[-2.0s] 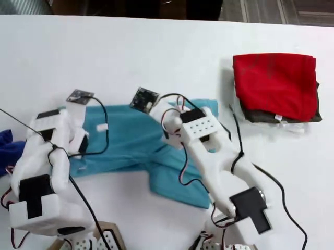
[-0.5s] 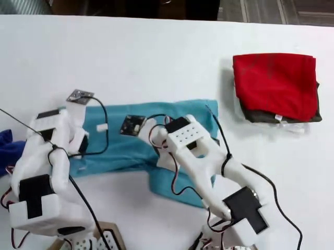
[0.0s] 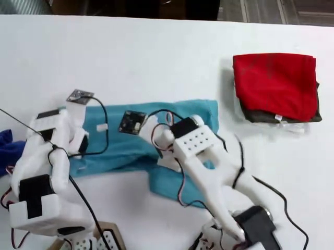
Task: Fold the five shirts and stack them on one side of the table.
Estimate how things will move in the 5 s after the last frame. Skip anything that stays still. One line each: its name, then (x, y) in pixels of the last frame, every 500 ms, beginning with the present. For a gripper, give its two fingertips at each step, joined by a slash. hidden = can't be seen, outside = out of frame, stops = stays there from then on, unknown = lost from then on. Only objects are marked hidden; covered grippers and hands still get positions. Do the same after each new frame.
left gripper: (68, 147)/(72, 148) (68, 147)/(72, 148) (68, 147)/(72, 148) (68, 147)/(72, 148) (68, 147)/(72, 148) (68, 147)/(72, 148) (68, 147)/(72, 148) (65, 137)/(70, 138) (63, 127)/(67, 127) (60, 117)/(65, 117) (57, 112)/(61, 112)
right gripper: (169, 154)/(172, 150) (166, 185)/(169, 181) (175, 176)/(178, 171) (183, 168)/(188, 161) (185, 165)/(190, 160) (188, 163)/(192, 159) (190, 161)/(194, 157) (192, 145)/(196, 142) (194, 130)/(198, 127) (196, 115)/(199, 111) (194, 105)/(198, 102)

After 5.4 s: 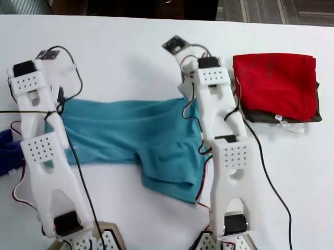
left gripper: (54, 109)/(58, 108) (58, 124)/(63, 124) (63, 137)/(67, 138) (65, 142)/(69, 143) stops
right gripper: (192, 97)/(196, 95) (189, 102)/(194, 99) (189, 118)/(193, 115) (195, 168)/(200, 164) (190, 173)/(194, 167) (169, 188)/(174, 179) (166, 188)/(172, 176) (167, 190)/(171, 183) (170, 188)/(172, 184) (175, 180)/(178, 176) (179, 154)/(182, 150)

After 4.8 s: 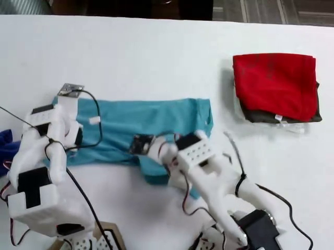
teal shirt: (135, 138) (128, 128) (127, 126) (127, 127) (127, 127) (127, 127) (127, 127) (127, 127) (128, 126) (129, 125) (152, 119)
left gripper: (65, 142)/(69, 143) (65, 142)/(69, 143) (65, 142)/(69, 143) (65, 142)/(69, 143) (65, 142)/(69, 143) (62, 141)/(69, 142) (58, 140)/(69, 140) (55, 139)/(68, 139) (60, 127)/(69, 127) (65, 116)/(70, 116) (110, 105)/(114, 107)
right gripper: (178, 174)/(181, 171) (181, 122)/(184, 119) (177, 102)/(183, 95) (156, 106)/(162, 100) (142, 114)/(147, 109) (157, 111)/(162, 106) (177, 105)/(183, 100) (198, 99)/(204, 94) (218, 136)/(224, 132) (238, 173)/(244, 171) (242, 181)/(248, 179)

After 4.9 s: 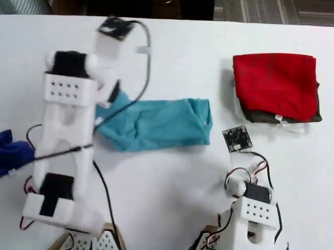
teal shirt: (148, 120) (170, 116) (172, 121) (171, 122) (171, 123) (172, 123) (172, 123) stops
left gripper: (98, 104)/(102, 106) (160, 109)/(164, 111) (170, 115)/(173, 118) (118, 112)/(124, 113) (67, 108)/(76, 109) (54, 126)/(63, 126) (52, 148)/(59, 148) (49, 170)/(55, 170) stops
right gripper: (242, 181)/(248, 179) (243, 181)/(249, 179) (245, 181)/(252, 180) (232, 156)/(242, 160) (218, 131)/(233, 140) (204, 124)/(216, 130) (189, 121)/(198, 123) (175, 118)/(180, 115) (181, 114)/(185, 111) (171, 118)/(176, 115) (177, 122)/(181, 119)

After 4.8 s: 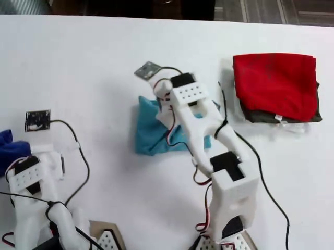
right gripper: (170, 121)/(174, 118) (186, 123)/(191, 120) (196, 123)/(200, 120) (177, 115)/(181, 112) (160, 106)/(164, 103) (151, 100)/(155, 97) (142, 110)/(146, 106) (136, 111)/(140, 108) (184, 94)/(188, 92) (201, 93)/(206, 91) (209, 86)/(214, 85)

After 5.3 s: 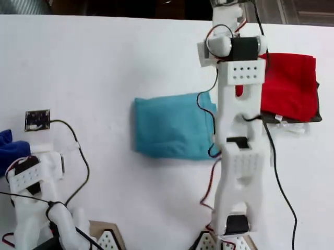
teal shirt: (176, 127) (176, 127) (176, 125) (175, 124) (183, 114) (218, 88) (255, 73) (269, 76) (277, 77) stops
right gripper: (214, 72)/(219, 71) (199, 129)/(213, 129) (199, 129)/(209, 128) (199, 130)/(205, 128) (205, 116)/(209, 113) (231, 90)/(235, 88) (266, 85)/(270, 83) (291, 89)/(296, 87) (304, 91)/(309, 89) (311, 87)/(319, 86) (310, 89)/(319, 89)

